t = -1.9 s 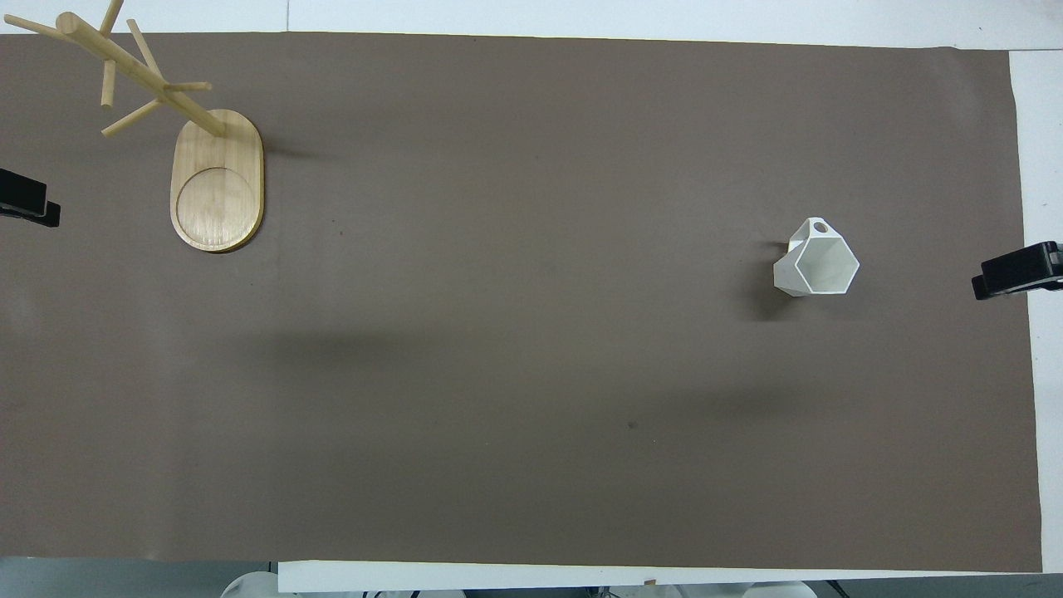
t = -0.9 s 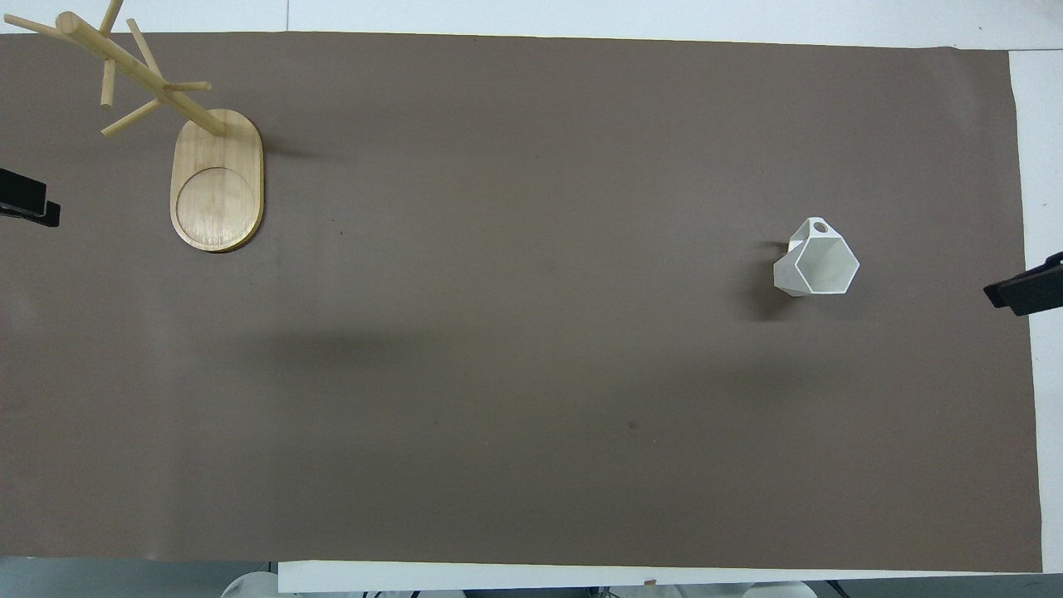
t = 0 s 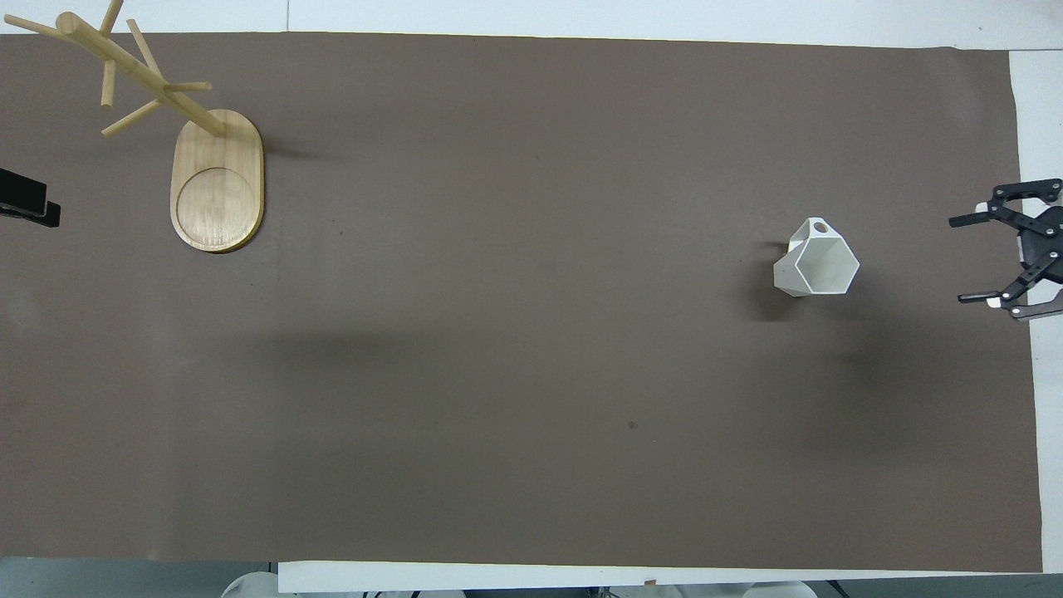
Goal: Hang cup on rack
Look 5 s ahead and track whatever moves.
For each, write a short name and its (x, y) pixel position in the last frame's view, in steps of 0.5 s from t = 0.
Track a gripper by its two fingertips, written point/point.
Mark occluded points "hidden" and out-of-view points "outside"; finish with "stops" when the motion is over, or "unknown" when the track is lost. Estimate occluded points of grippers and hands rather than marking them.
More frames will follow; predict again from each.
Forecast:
white hexagonal cup: (816, 259) (816, 259) (816, 259) (816, 259) (816, 259) (812, 258) (805, 256) (747, 233) (593, 190) (464, 204) (412, 210)
robot's left gripper: (45, 215)/outside (45, 215)/outside (45, 215)/outside (45, 215)/outside (46, 215)/outside (47, 217)/outside (47, 217)/outside (47, 218)/outside (92, 210)/outside (267, 205)/(181, 222) (369, 211)/(295, 238)
robot's right gripper: (951, 225)/(960, 296) (883, 246)/(887, 310) (853, 243)/(857, 303) (829, 234)/(834, 294) (814, 237)/(819, 296) (788, 237)/(793, 296) (778, 246)/(782, 295) (724, 219)/(728, 268) (535, 174)/(531, 223) (429, 193)/(418, 243) (402, 201)/(389, 252)

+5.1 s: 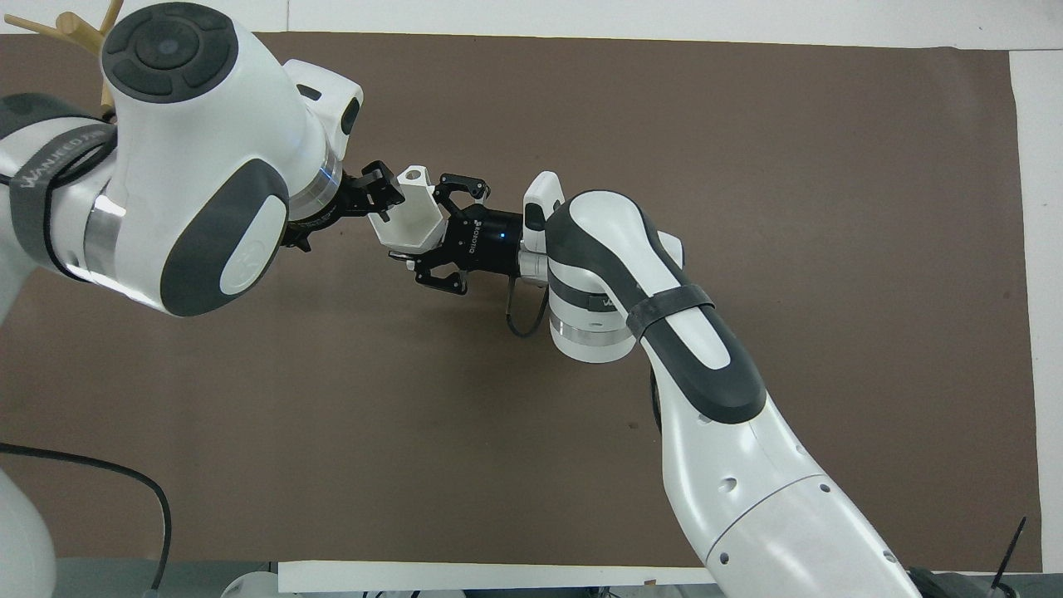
white hexagonal cup: (409, 211) (412, 209) (412, 209) (416, 209) (419, 209) (420, 202) (391, 174) (331, 163) (280, 156) (263, 145) (241, 126)
robot's left gripper: (375, 212)/(303, 241) (383, 213)/(317, 241) (389, 216)/(340, 239) (380, 226)/(378, 228) (388, 228)/(386, 229) (388, 226)/(387, 227) (373, 199)/(371, 200) (281, 189)/(279, 191) (252, 195)/(251, 196) (239, 180)/(238, 182) (215, 158)/(214, 159)
robot's right gripper: (404, 199)/(391, 251) (406, 196)/(392, 247) (406, 196)/(392, 247) (407, 197)/(393, 248) (418, 189)/(400, 252) (424, 182)/(405, 246) (446, 165)/(425, 227) (495, 143)/(478, 207) (699, 139)/(697, 203) (904, 191)/(909, 261) outside/(1061, 303)

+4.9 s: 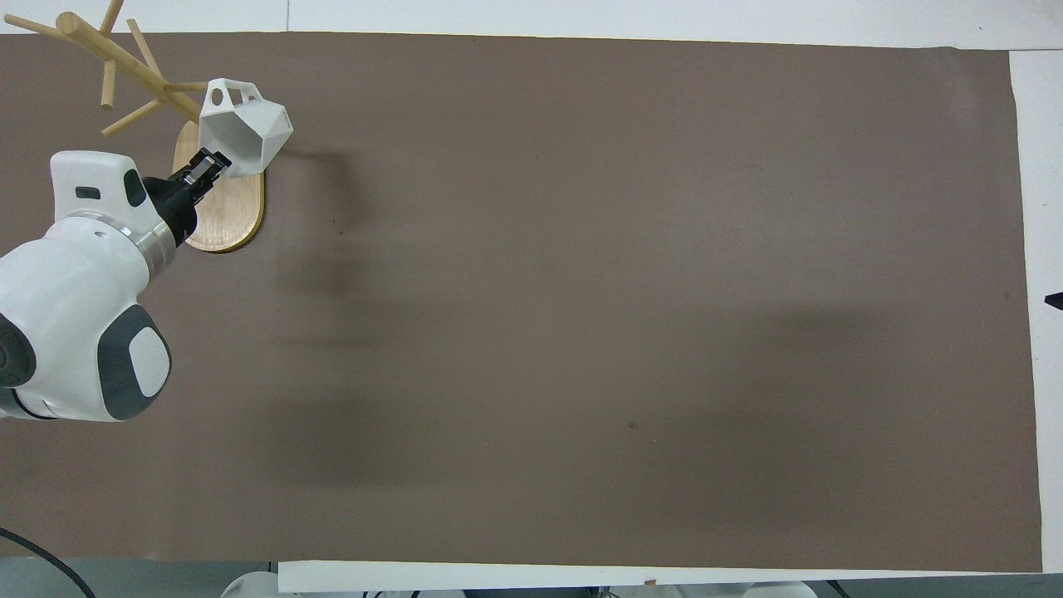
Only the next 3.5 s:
white hexagonal cup: (244, 128) (221, 113) (216, 113) stops
robot's left gripper: (221, 160)/(220, 162) (198, 146)/(197, 147) (194, 147)/(193, 148) (180, 150)/(180, 152) (183, 131)/(173, 164) (163, 152)/(133, 208) (59, 216)/outside (29, 252)/outside
robot's right gripper: outside/(1049, 296) outside/(1040, 307) (1027, 276)/(937, 277) (1029, 282)/(941, 281) (1024, 282)/(937, 281) (1025, 280)/(939, 283) (1027, 279)/(941, 281) (1024, 271)/(938, 275)

